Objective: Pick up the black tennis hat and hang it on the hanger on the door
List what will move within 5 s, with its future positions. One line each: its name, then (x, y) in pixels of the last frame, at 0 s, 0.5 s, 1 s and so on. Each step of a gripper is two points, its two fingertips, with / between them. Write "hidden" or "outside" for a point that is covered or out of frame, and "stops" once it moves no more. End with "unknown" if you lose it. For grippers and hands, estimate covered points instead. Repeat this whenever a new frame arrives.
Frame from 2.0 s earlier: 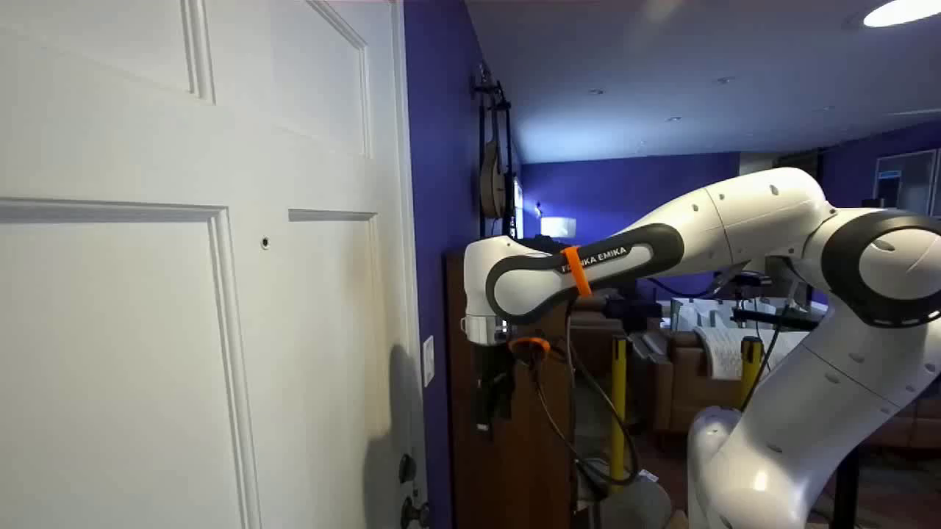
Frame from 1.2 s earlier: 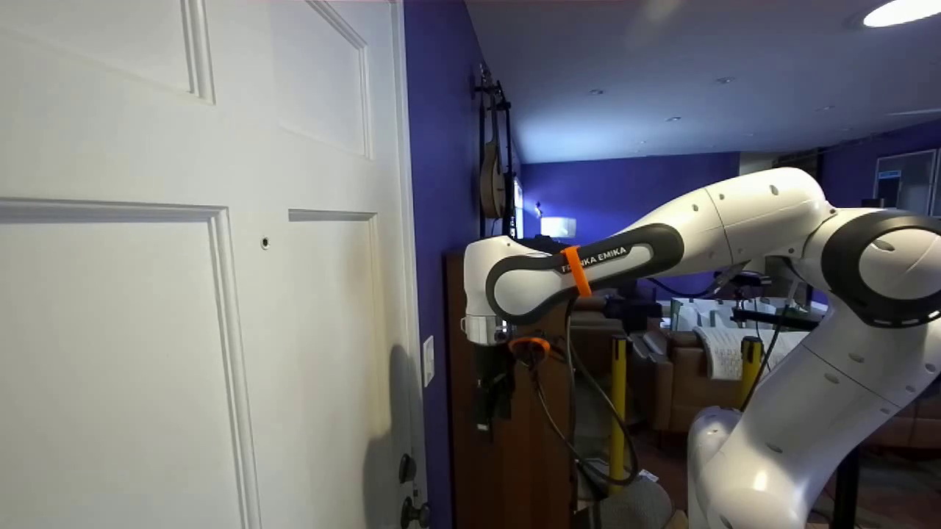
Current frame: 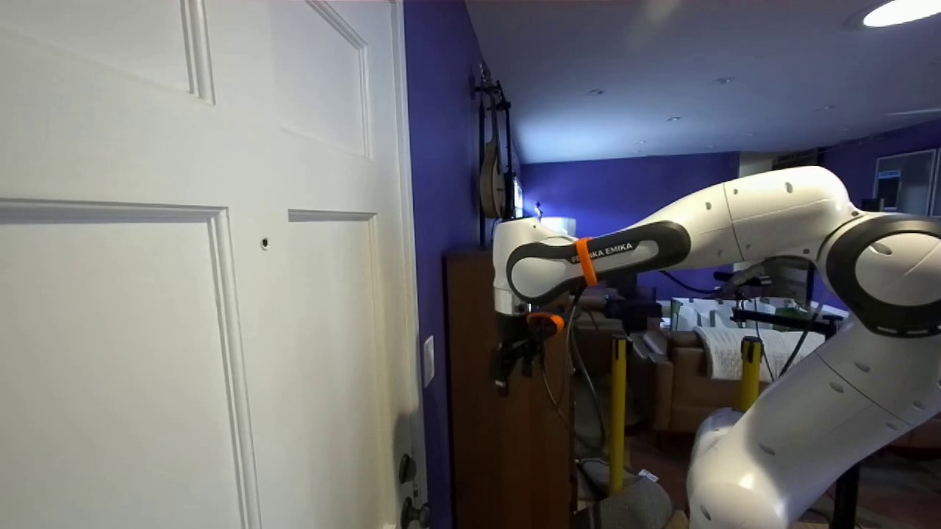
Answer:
gripper: (527, 376)/(504, 393) (541, 315)/(518, 330) (541, 313)/(518, 327) (537, 282)/(512, 292) (527, 251)/(501, 254) (526, 249)/(500, 251) (531, 232)/(504, 227) (525, 230)/(501, 221) (518, 231)/(494, 221) (523, 236)/(500, 227) (516, 237)/(502, 230)

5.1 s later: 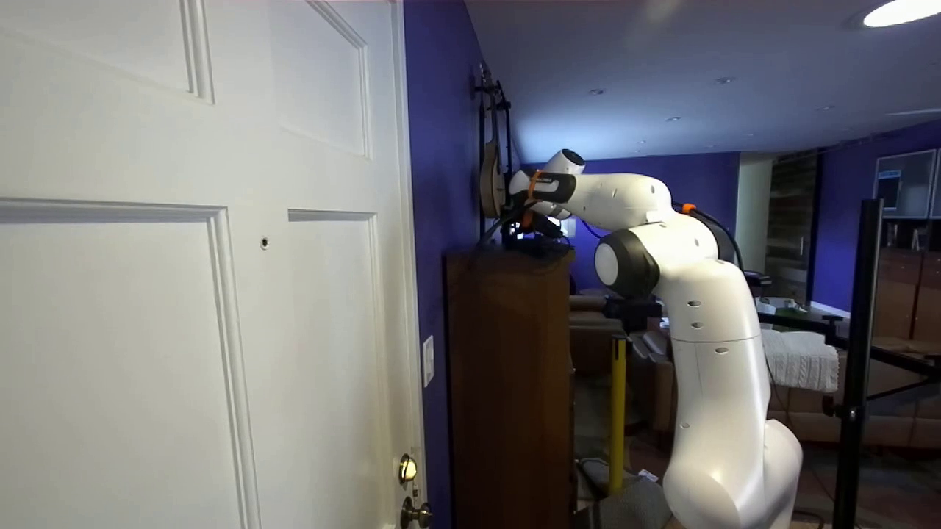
black tennis hat: (538, 245) (538, 245) (538, 245) (538, 242) (536, 236) (527, 235) (501, 248) (511, 247) (519, 242) (508, 246) (496, 249)
gripper: (513, 236)/(502, 231) (510, 240)/(506, 238) (508, 243)/(507, 242) (512, 238)/(511, 237) (523, 222)/(522, 221) (514, 209)/(513, 208) (506, 212)/(505, 211) (506, 212)/(505, 211) (506, 212)/(505, 211) (502, 213)/(501, 212) (487, 215)/(486, 214)

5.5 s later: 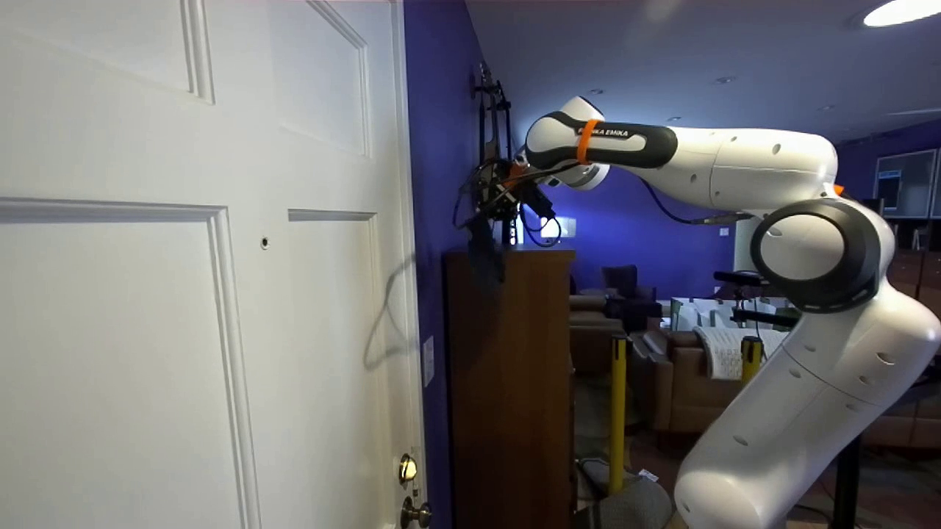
black tennis hat: (485, 253) (473, 270) (461, 287) (444, 308) (408, 344) (399, 355) (390, 387) (362, 447) (328, 482) (317, 497) (306, 511)
gripper: (476, 223)/(475, 222) (462, 242)/(460, 241) (462, 242)/(461, 241) (433, 269)/(432, 268) (394, 300)/(393, 299) (384, 313)/(382, 312) (375, 335)/(373, 334) (341, 380)/(339, 379) (310, 420)/(308, 418) (292, 444)/(290, 442) (289, 453)/(287, 452)

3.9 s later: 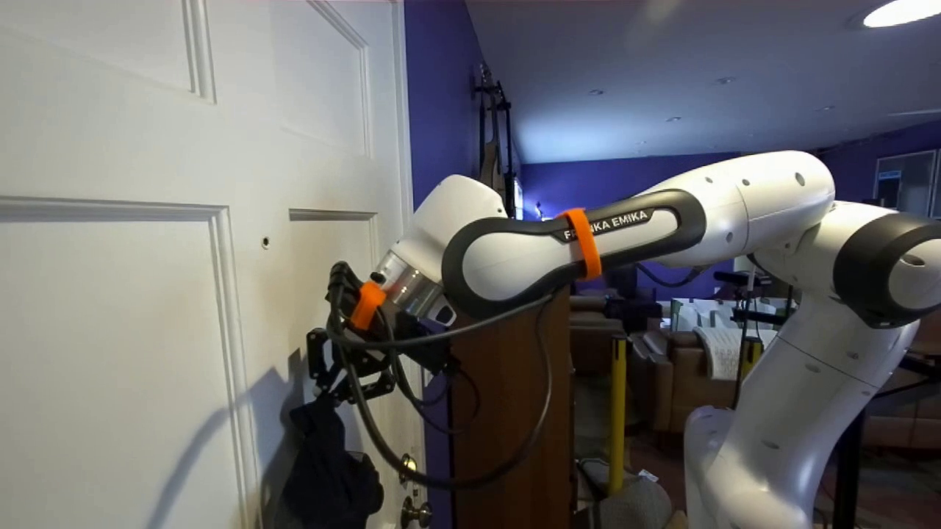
black tennis hat: (329, 480) (318, 495) (307, 509) (297, 517) (288, 523) (282, 528) hidden hidden hidden hidden hidden
gripper: (314, 415)/(312, 413) (293, 442)/(291, 441) (290, 449)/(288, 447) (282, 496)/(280, 494) (285, 513)/(283, 512) outside outside outside outside outside outside

